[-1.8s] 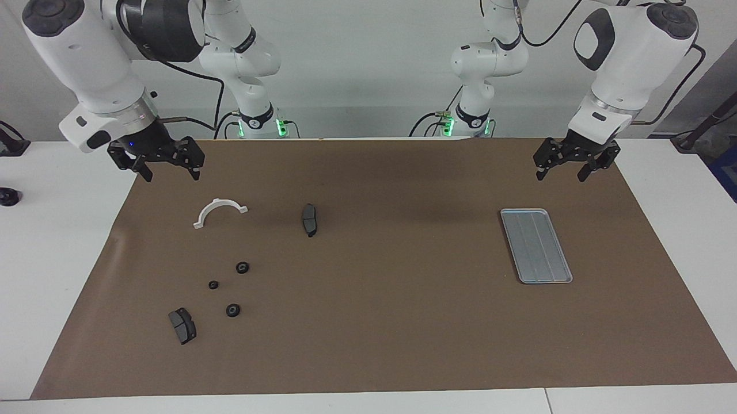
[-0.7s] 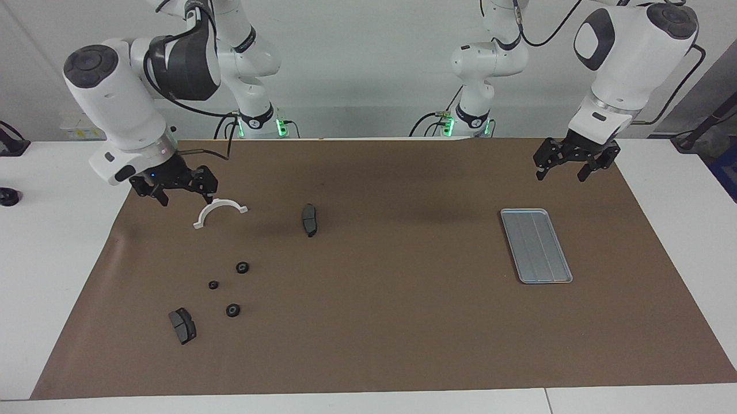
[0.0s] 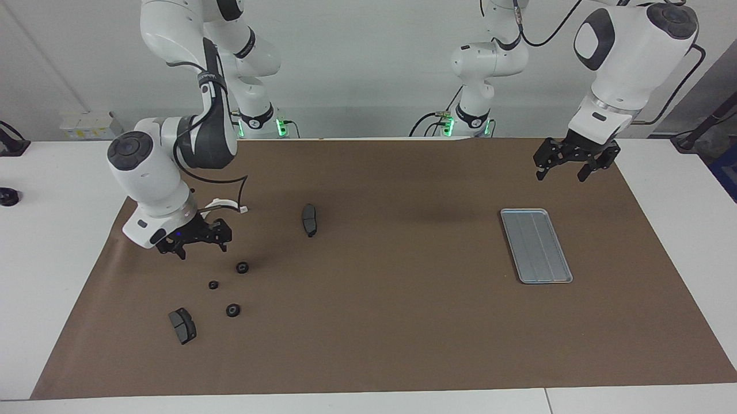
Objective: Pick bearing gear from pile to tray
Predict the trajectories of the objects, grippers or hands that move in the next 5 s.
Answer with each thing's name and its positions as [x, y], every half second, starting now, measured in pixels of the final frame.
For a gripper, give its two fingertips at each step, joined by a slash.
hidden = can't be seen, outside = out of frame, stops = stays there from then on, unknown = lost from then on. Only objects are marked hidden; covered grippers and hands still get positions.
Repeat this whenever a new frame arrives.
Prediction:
large black bearing gear: [233, 310] [233, 310] [233, 310] [233, 310] [233, 310] [233, 310] [233, 310] [233, 310] [234, 310] [238, 308] [309, 288]
robot's right gripper: [185, 256]/[222, 249] [189, 278]/[225, 270] [199, 297]/[233, 289] [204, 301]/[238, 293] [214, 310]/[249, 300] [216, 312]/[245, 304] [220, 314]/[242, 308] [229, 315]/[246, 309] [231, 314]/[244, 310] [232, 313]/[245, 309] [299, 297]/[311, 291]

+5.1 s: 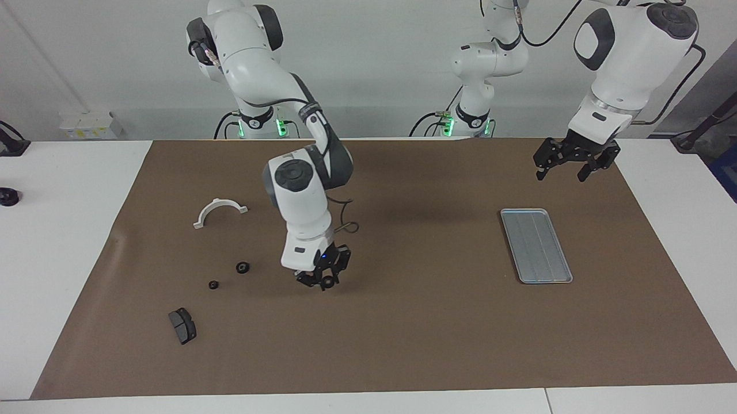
large black bearing gear: [327, 283] [389, 254] [414, 242] [417, 241] [418, 241] [418, 241] [418, 241] [418, 241] [418, 241] [419, 241] [431, 239]
robot's left gripper: [542, 177]/[581, 177] [542, 177]/[581, 177] [537, 176]/[576, 178] [535, 183]/[573, 183] [468, 223]/[502, 221] [413, 236]/[443, 233] [404, 240]/[431, 237] [411, 242]/[430, 240] [412, 244]/[429, 243] [412, 246]/[427, 244] [418, 242]/[428, 241]
robot's right gripper: [320, 289]/[332, 283] [386, 259]/[397, 253] [411, 241]/[424, 233] [373, 259]/[404, 245] [251, 288]/[289, 276] [193, 285]/[230, 275] [198, 286]/[233, 276] [196, 285]/[228, 278] [204, 285]/[229, 279] [201, 284]/[222, 279] [204, 287]/[217, 284]

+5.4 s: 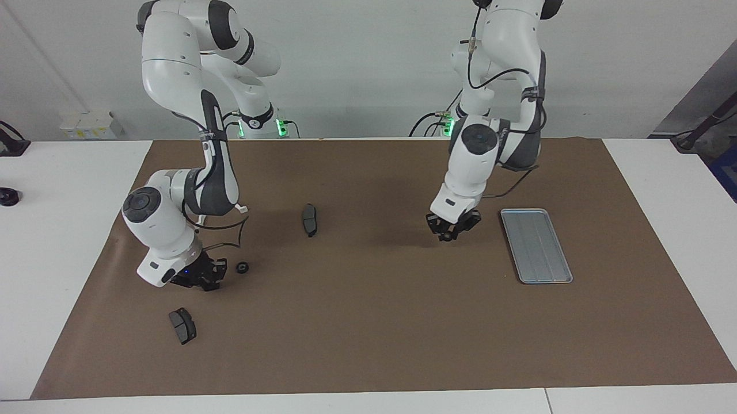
large black bearing gear: [447, 236] [504, 231] [542, 227] [523, 226] stops
small black bearing gear: [213, 286] [242, 286] [286, 277] [373, 246] [400, 243] [401, 243] [402, 243] [402, 243] [402, 243] [402, 243] [419, 245]
robot's left gripper: [448, 238]/[459, 237] [538, 231]/[551, 230] [534, 226]/[545, 226] [518, 226]/[529, 225] [523, 232]/[555, 230] [503, 244]/[535, 240] [420, 241]/[451, 237] [391, 250]/[420, 246] [392, 245]/[413, 242] [394, 242]/[408, 240] [398, 243]/[405, 242]
robot's right gripper: [207, 288]/[216, 286] [213, 289]/[222, 287] [294, 278]/[303, 274] [383, 244]/[391, 240] [390, 242]/[406, 234] [336, 263]/[369, 252] [265, 285]/[300, 274] [236, 289]/[271, 279] [227, 290]/[259, 281] stops

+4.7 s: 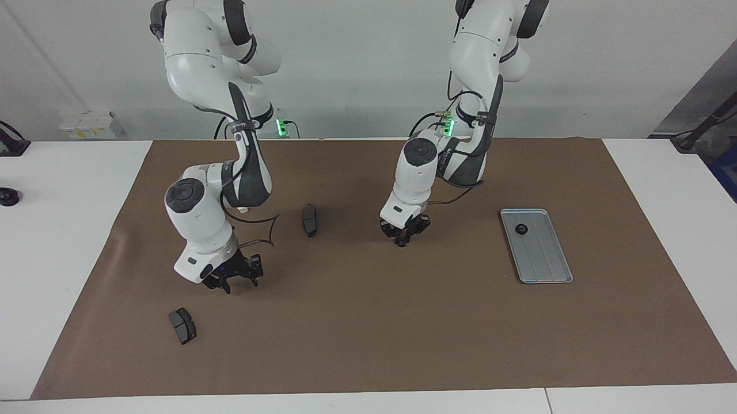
small black bearing gear: [402, 243] [428, 246] [483, 248] [559, 246] [541, 256] [533, 260] stops
large black bearing gear: [242, 267] [242, 268] [241, 270] [241, 270] [241, 270] [243, 271] [291, 265] [368, 250] [416, 238] [426, 240] [425, 243]
robot's left gripper: [395, 242]/[406, 241] [401, 245]/[408, 244] [484, 244]/[491, 243] [565, 242]/[573, 241] [538, 252]/[544, 251] [529, 259]/[541, 258] [536, 244]/[569, 241] [488, 239]/[521, 233] [471, 237]/[504, 231] [468, 237]/[501, 231] [455, 243]/[486, 236]
robot's right gripper: [228, 291]/[254, 284] [230, 286]/[253, 280] [230, 276]/[251, 271] [233, 275]/[250, 271] [235, 273]/[247, 270] [234, 274]/[246, 271] [288, 272]/[300, 268] [371, 253]/[383, 248] [413, 246]/[424, 241] [423, 242]/[437, 235] [395, 253]/[426, 241]

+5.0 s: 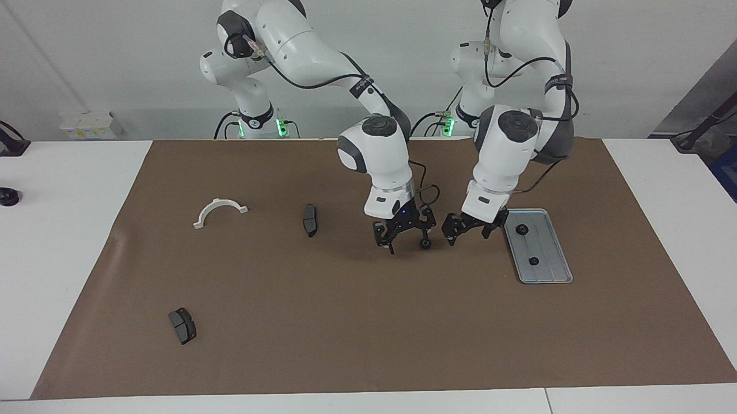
large black bearing gear: [425, 243] [425, 243] [425, 243] [427, 245] [427, 246] [427, 246] [433, 248] [490, 241] [553, 231] [556, 228] [542, 230]
robot's left gripper: [451, 243]/[482, 237] [411, 242]/[438, 235] [415, 242]/[432, 238] [421, 245]/[433, 242] [421, 248]/[435, 244] [422, 249]/[435, 245] [430, 251]/[440, 249] [506, 239]/[517, 237] [558, 230]/[570, 228] [542, 231]/[553, 229] [535, 230]/[546, 228]
robot's right gripper: [392, 253]/[423, 241] [302, 245]/[340, 236] [216, 233]/[255, 230] [184, 208]/[223, 207] [181, 205]/[220, 204] [174, 207]/[214, 207] [175, 207]/[214, 207] [171, 207]/[211, 208] [169, 206]/[210, 207] [161, 179]/[204, 180] [151, 159]/[194, 159]

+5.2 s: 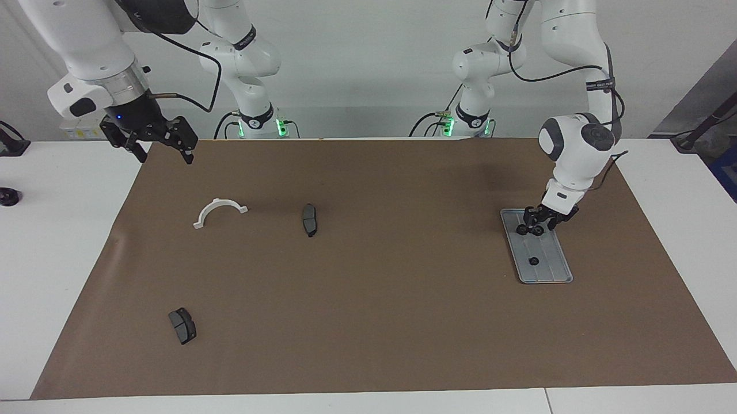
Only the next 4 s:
robot's left gripper: [532, 231]/[551, 228] [532, 228]/[562, 225] [496, 216]/[527, 211] [514, 204]/[547, 199] [554, 172]/[590, 167] [565, 160]/[602, 157] [561, 159]/[598, 156] stops

